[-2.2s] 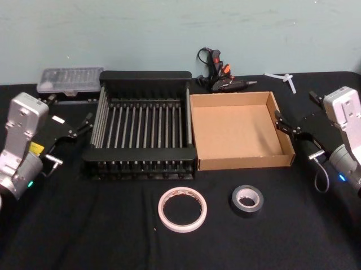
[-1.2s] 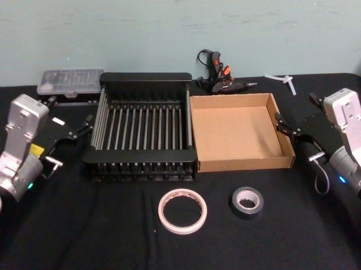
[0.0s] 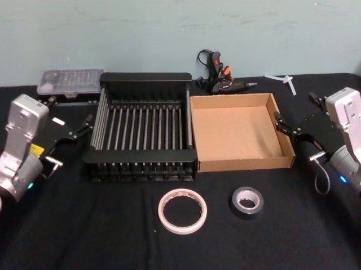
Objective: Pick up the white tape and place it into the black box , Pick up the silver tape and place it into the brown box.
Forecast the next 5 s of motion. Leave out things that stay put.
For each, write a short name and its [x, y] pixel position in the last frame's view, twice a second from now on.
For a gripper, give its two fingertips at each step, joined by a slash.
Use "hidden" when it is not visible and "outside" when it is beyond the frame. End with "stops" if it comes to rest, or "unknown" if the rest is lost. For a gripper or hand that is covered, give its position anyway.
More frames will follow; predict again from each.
robot's right gripper: [277, 108]/[309, 91] [274, 113]/[307, 98] [267, 130]/[299, 116] [258, 158]/[289, 145] [252, 181]/[282, 168] [250, 189]/[279, 175] [248, 191]/[277, 177] [249, 191]/[278, 178] [248, 190]/[277, 177] [247, 191]/[276, 177] [250, 189]/[272, 179]

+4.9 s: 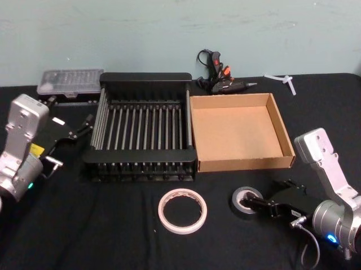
silver tape roll: [247, 201] [253, 200] [254, 198] [254, 187] [256, 157] [257, 128] [250, 111] [241, 116] [238, 124] [237, 129] [238, 129]
robot's right gripper: [249, 190]/[274, 178] [256, 187]/[267, 181] [260, 185]/[265, 183] [259, 174]/[264, 171] [262, 144]/[267, 141] [263, 114]/[268, 111] [255, 97]/[260, 95] [244, 105]/[249, 103] [242, 112]/[247, 110] [239, 113]/[249, 108] [233, 116]/[255, 104]

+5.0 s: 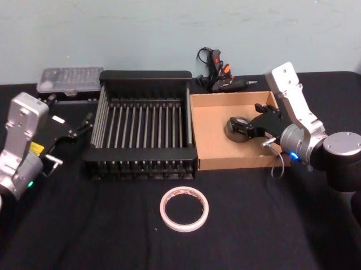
robot's right gripper: [233, 116]/[255, 104] [231, 116]/[258, 103] [233, 107]/[261, 93] [224, 134]/[251, 117] [210, 171]/[237, 152] [193, 192]/[220, 170] [187, 199]/[213, 177] [185, 202]/[210, 180] [185, 204]/[210, 183] stops

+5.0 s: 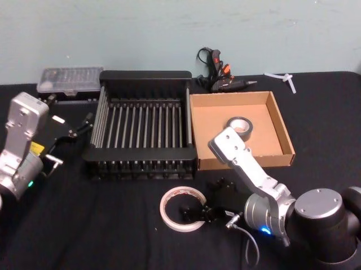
white tape roll: [184, 210] [184, 210] [184, 210] [184, 210] [184, 210] [180, 214] [179, 212] [179, 209] [180, 201] [180, 188] [179, 163]
robot's right gripper: [182, 203]/[208, 182] [178, 205]/[203, 183] [178, 207]/[203, 185] [178, 207]/[203, 185] [179, 204]/[201, 186] [186, 199]/[195, 191] [190, 197]/[193, 194] [190, 195]/[193, 192] [188, 180]/[192, 178] [189, 166]/[192, 163] [194, 138]/[197, 135]

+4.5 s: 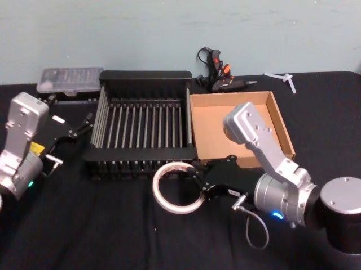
white tape roll: [180, 188] [179, 163] [178, 139] [173, 118] [165, 108] [158, 105] [150, 106] [148, 109] [155, 113] [159, 115] [159, 115]
robot's right gripper: [189, 166]/[192, 163] [194, 138]/[197, 135] [192, 115]/[196, 112] [185, 99]/[189, 96] [175, 88]/[179, 85] [168, 85]/[171, 82] [159, 86]/[162, 84] [157, 87]/[160, 85] [153, 90]/[162, 81] [147, 95]/[168, 75] [146, 97]/[171, 73]

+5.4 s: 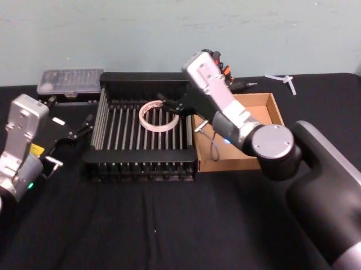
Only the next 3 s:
robot's right gripper: [160, 89]/[187, 66] [198, 81]/[229, 60] [229, 91]/[260, 74] [234, 104]/[265, 88] stops

